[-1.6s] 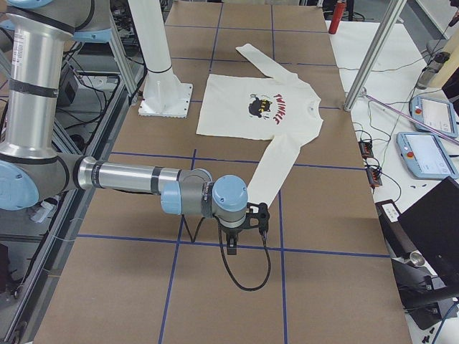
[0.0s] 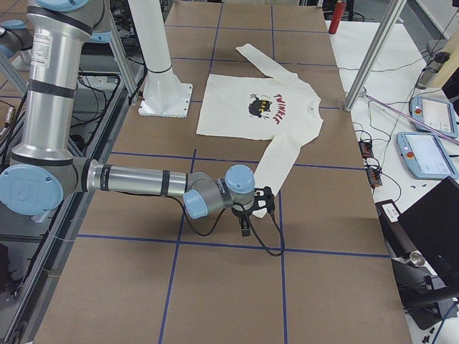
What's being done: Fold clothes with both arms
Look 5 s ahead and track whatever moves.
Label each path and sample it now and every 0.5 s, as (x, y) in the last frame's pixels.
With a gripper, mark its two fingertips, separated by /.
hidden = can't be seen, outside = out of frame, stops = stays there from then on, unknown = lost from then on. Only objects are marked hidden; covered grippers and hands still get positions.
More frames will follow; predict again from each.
cream long-sleeve shirt with cat print: (267, 115) (267, 115) (267, 115) (267, 115) (267, 115) (267, 114) (266, 113) (266, 113) (265, 110) (264, 108) (263, 106)
robot's right gripper: (242, 209)/(245, 232) (239, 216)/(242, 238) (245, 204)/(248, 224) (247, 200)/(249, 219) (247, 201)/(249, 217) (246, 203)/(248, 217) (247, 201)/(248, 210) (251, 192)/(251, 192) (267, 148)/(267, 149) (288, 101)/(288, 101) (289, 81)/(289, 81)

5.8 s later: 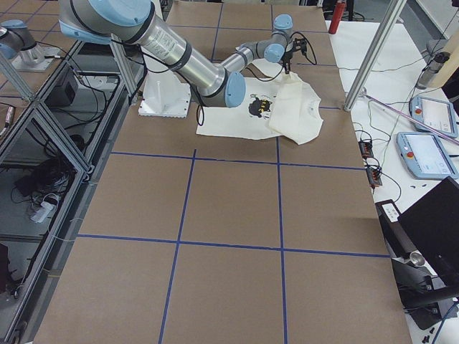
robot's left gripper: outside/(262, 2) outside/(263, 2) outside/(263, 2) (267, 6)/(266, 12) (255, 22)/(257, 27) (242, 40)/(247, 45) (241, 42)/(246, 48) (241, 42)/(246, 48) (241, 44)/(245, 49) (241, 45)/(245, 50) (243, 47)/(244, 49)
robot's right gripper: (287, 72)/(287, 73) (281, 64)/(282, 67) (279, 59)/(281, 70) (279, 59)/(280, 71) (290, 86)/(292, 99) (296, 125)/(303, 140) (294, 139)/(301, 156) stops

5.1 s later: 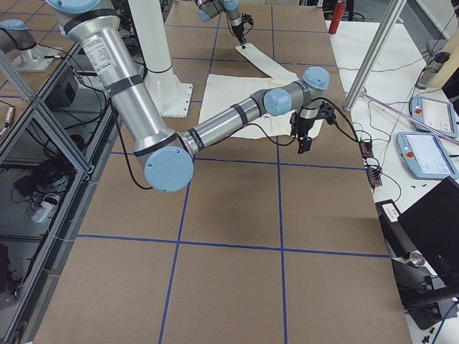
robot's left gripper: (243, 48)/(244, 49) (245, 48)/(245, 48) (261, 48)/(261, 48) (277, 52)/(277, 52) (289, 68)/(289, 68) (288, 83)/(288, 83) (288, 95)/(288, 95) (280, 110)/(280, 111) (272, 116)/(278, 121) (266, 99)/(271, 106) (251, 64)/(251, 70)
robot's right gripper: (292, 136)/(300, 153) (287, 142)/(294, 159) (271, 157)/(276, 175) (264, 164)/(268, 182) (264, 164)/(268, 182) (264, 164)/(268, 182) (264, 164)/(267, 182) (264, 163)/(268, 182) (264, 159)/(268, 177) (260, 142)/(263, 159) (243, 123)/(242, 138)

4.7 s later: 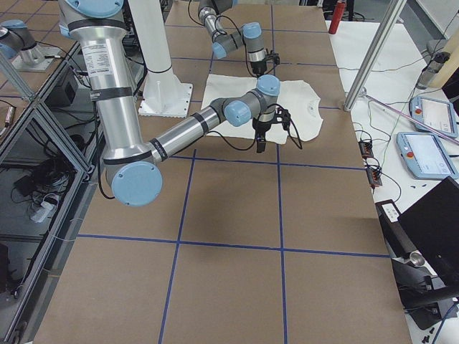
robot's left gripper: (262, 91)/(265, 97) (247, 55)/(246, 61) (242, 46)/(241, 52) (242, 45)/(241, 50) (242, 44)/(240, 49) (242, 44)/(240, 49) (237, 51)/(239, 56) (220, 63)/(223, 69) (215, 69)/(218, 76) (212, 70)/(215, 77) (211, 72)/(213, 78)
robot's right gripper: (257, 136)/(259, 152) (234, 118)/(232, 133) (211, 117)/(207, 131) (207, 122)/(203, 135) (205, 127)/(202, 137) (204, 132)/(203, 133) (204, 125)/(204, 125) (206, 117)/(206, 117) (208, 114)/(207, 115) stops

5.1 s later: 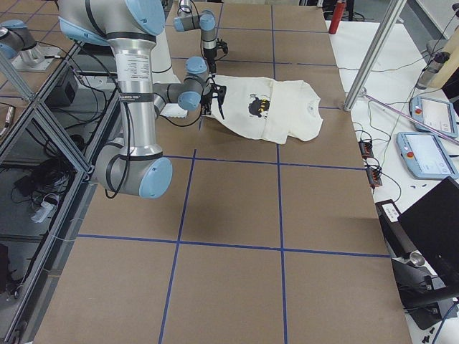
cream long-sleeve shirt with cat print: (263, 107) (263, 107) (263, 107) (263, 107) (261, 106) (258, 104) (248, 104) (237, 103) (247, 106) (252, 105) (255, 104)
robot's left gripper: (211, 72)/(213, 78) (210, 73)/(212, 78) (210, 74)/(211, 79) (210, 75)/(211, 78) (210, 76)/(211, 76) (207, 65)/(207, 66) (191, 56)/(191, 56) (191, 52)/(191, 52) (209, 49)/(209, 50) (231, 54)/(231, 55) (251, 53)/(251, 53)
robot's right gripper: (209, 114)/(209, 114) (210, 114)/(210, 114) (210, 114)/(210, 114) (211, 114)/(211, 115) (211, 115)/(211, 115) (206, 115)/(206, 115) (186, 112)/(185, 112) (189, 109)/(189, 109) (222, 107)/(222, 108) (248, 106)/(248, 107) (265, 111)/(265, 112)

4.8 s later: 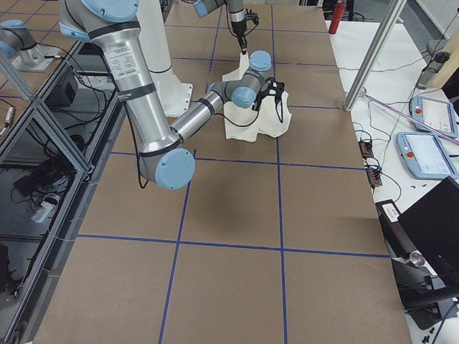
cream long-sleeve shirt with cat print: (255, 104) (257, 104) (259, 104) (260, 105) (260, 106) (260, 106) (260, 107) (260, 107) (260, 107) (253, 110) (238, 116)
robot's left gripper: (244, 54)/(244, 55) (256, 56)/(256, 56) (263, 60)/(263, 61) (269, 63)/(269, 64) (272, 67)/(272, 67) (271, 62)/(275, 68) (265, 50)/(271, 58) (260, 51)/(266, 58) stops
robot's right gripper: (258, 108)/(258, 109) (274, 115)/(274, 116) (282, 117)/(282, 117) (287, 118)/(287, 118) (288, 119)/(288, 119) (288, 115)/(285, 123) (268, 113)/(264, 127) (247, 122)/(243, 136) (241, 128)/(238, 139) (236, 133)/(236, 134) (210, 131)/(210, 131)

